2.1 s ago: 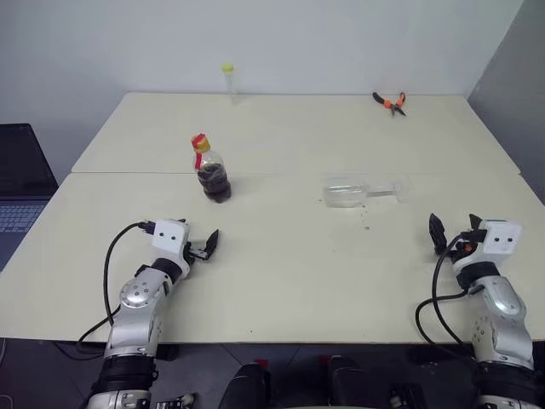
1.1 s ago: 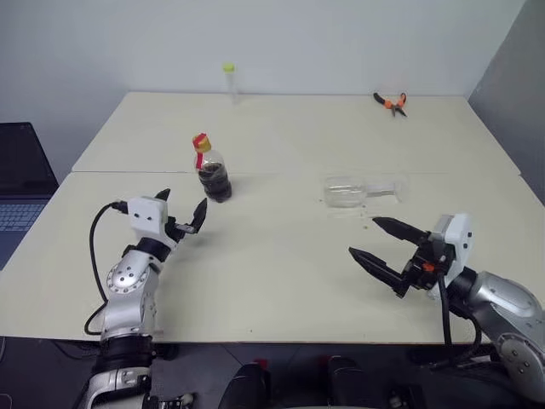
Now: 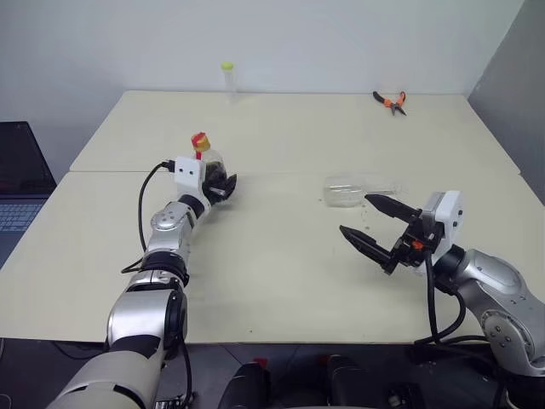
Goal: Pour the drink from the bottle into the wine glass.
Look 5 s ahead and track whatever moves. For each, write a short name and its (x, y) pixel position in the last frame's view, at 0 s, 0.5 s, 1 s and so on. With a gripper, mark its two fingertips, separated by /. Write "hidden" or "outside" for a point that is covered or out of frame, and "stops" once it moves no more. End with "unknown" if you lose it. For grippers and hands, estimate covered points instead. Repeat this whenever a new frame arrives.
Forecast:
clear plastic drink bottle: (212, 173) (212, 173) (264, 195) (313, 223) (329, 235) (332, 239) (335, 240) (337, 246) (338, 244) (338, 238) (338, 236)
red and yellow bottle cap: (200, 142) (200, 142) (260, 167) (316, 195) (337, 210) (341, 215) (345, 216) (349, 224) (349, 220) (351, 212) (350, 211)
left gripper: (203, 167)/(236, 174) (206, 169)/(228, 174) (264, 194)/(280, 204) (319, 221)/(327, 237) (337, 232)/(341, 251) (340, 236)/(343, 255) (343, 239)/(346, 257) (345, 244)/(347, 263) (345, 242)/(347, 260) (345, 236)/(348, 252) (345, 234)/(348, 251)
right gripper: (339, 226)/(364, 196) (340, 223)/(366, 193) (342, 230)/(370, 202) (338, 232)/(367, 202) (327, 226)/(356, 193) (326, 225)/(349, 198) (334, 223)/(348, 207) (343, 234)/(349, 208) (343, 226)/(357, 197) (337, 209)/(367, 192) (336, 214)/(358, 200)

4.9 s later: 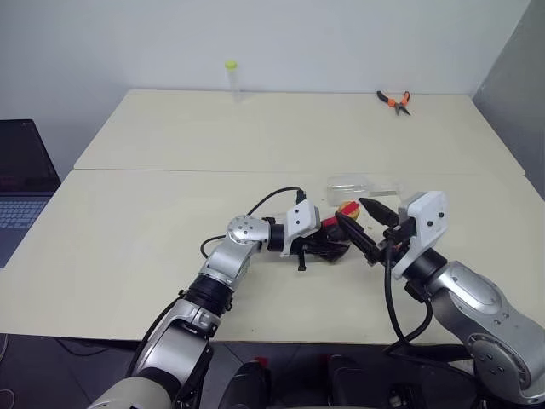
red and yellow bottle cap: (349, 210) (352, 216) (354, 214) (357, 213) (357, 212) (353, 212) (354, 211) (353, 213) (355, 211) (356, 207) (357, 201)
right gripper: (335, 212)/(359, 199) (341, 223)/(356, 207) (337, 214)/(361, 194) (333, 205)/(367, 181) (348, 212)/(382, 185) (367, 233)/(395, 202) (336, 205)/(371, 178) (368, 226)/(399, 199) (343, 215)/(374, 192) (338, 207)/(361, 190) (345, 199)/(358, 189)

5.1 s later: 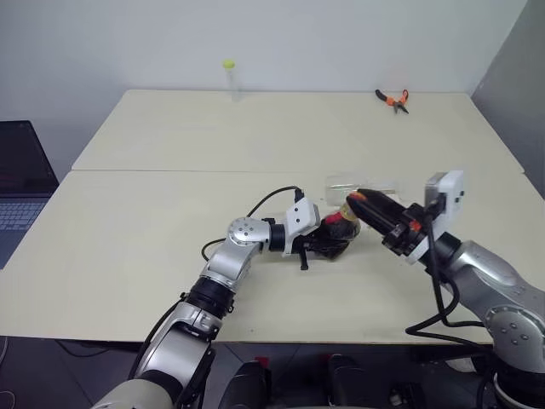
clear plastic drink bottle: (341, 232) (343, 228) (344, 232) (336, 219) (290, 191) (241, 175) (233, 174) (225, 172) stops
red and yellow bottle cap: (358, 199) (401, 211) (424, 255) (424, 255) (424, 255) hidden hidden hidden (424, 255) hidden hidden
left gripper: (346, 228)/(349, 245) (350, 227)/(354, 242) (352, 230)/(355, 248) (342, 216)/(349, 232) (290, 190)/(304, 201) (229, 183)/(253, 189) (215, 196)/(243, 202) (201, 209)/(234, 215) (252, 210)/(276, 233) (282, 200)/(299, 232) (279, 195)/(296, 226)
right gripper: (347, 198)/(358, 189) (389, 209)/(402, 202) (414, 250)/(428, 245) (404, 253)/(430, 244) (363, 244)/(393, 222) (314, 233)/(338, 200) (323, 239)/(348, 208) (333, 245)/(357, 216) (372, 220)/(387, 191) (383, 202)/(389, 171) (386, 191)/(390, 170)

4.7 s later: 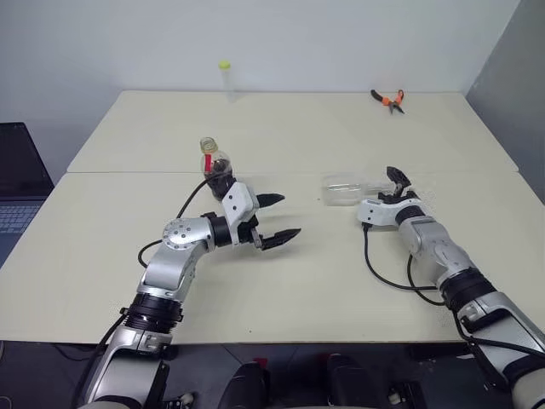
clear wine glass: (362, 191) (365, 179) (356, 169) (345, 166) (341, 168) (345, 168) (345, 169) (345, 170) (349, 168) stops
left gripper: (285, 197)/(301, 229) (275, 193)/(293, 223) (253, 203)/(272, 231) (238, 203)/(257, 231) (241, 185)/(260, 217) (246, 178)/(264, 213) (247, 175)/(265, 212) (243, 178)/(264, 213) (203, 184)/(235, 207) (181, 183)/(217, 195) (195, 175)/(229, 188)
right gripper: (383, 198)/(387, 167) (389, 187)/(392, 171) (362, 190)/(368, 185) (337, 193)/(345, 191) (331, 193)/(340, 192) (326, 197)/(340, 193) (319, 205)/(344, 193) (328, 228)/(352, 208) (322, 244)/(343, 212) (313, 243)/(333, 204) (306, 244)/(325, 202)

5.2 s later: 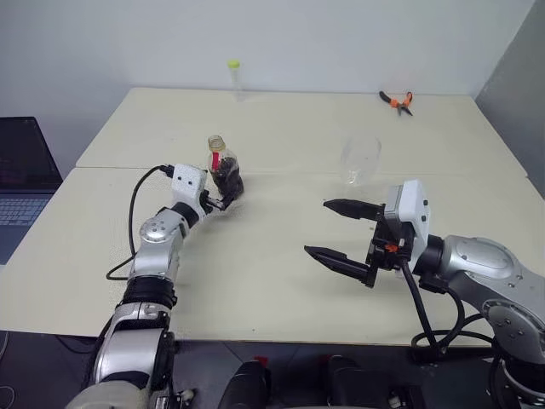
clear plastic drink bottle: (223, 172) (223, 172) (225, 165) (272, 129) (309, 122) (319, 117) (313, 116) (304, 124) (309, 127) (326, 118) (326, 117)
left gripper: (205, 171)/(238, 187) (217, 167)/(250, 173) (217, 164)/(237, 169) (262, 124)/(281, 135) (305, 114)/(319, 132) (317, 108)/(329, 127) (309, 108)/(323, 126) (298, 116)/(313, 134) (305, 117)/(317, 136) (322, 106)/(329, 127) (320, 102)/(322, 125)
right gripper: (304, 247)/(323, 204) (301, 244)/(321, 200) (305, 237)/(327, 196) (344, 205)/(381, 183) (342, 191)/(380, 173) (339, 183)/(378, 167) (339, 188)/(376, 174) (337, 193)/(373, 178) (334, 190)/(371, 171) (341, 181)/(381, 166) (353, 175)/(394, 163)

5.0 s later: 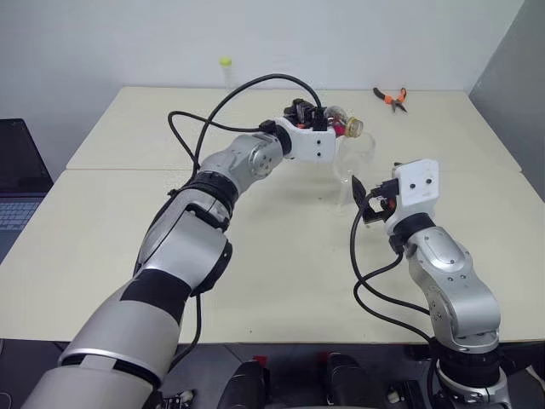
clear plastic drink bottle: (326, 117) (330, 111) (326, 112) (326, 110) (323, 105) (318, 105) (318, 108) (308, 110) (256, 131) (203, 165) (207, 170)
left gripper: (320, 102)/(322, 125) (324, 96)/(320, 119) (321, 97)/(317, 119) (321, 95)/(315, 118) (320, 90)/(311, 112) (315, 90)/(308, 112) (313, 95)/(313, 117) (301, 101)/(310, 121) (247, 131)/(266, 142) (191, 167)/(215, 171) (195, 170)/(220, 174)
right gripper: (353, 175)/(394, 163) (346, 175)/(387, 162) (340, 176)/(381, 160) (338, 178)/(378, 163) (338, 180)/(378, 164) (337, 180)/(377, 164) (336, 180)/(376, 164) (329, 185)/(368, 167) (300, 210)/(334, 181) (278, 228)/(302, 195) (274, 226)/(297, 194)

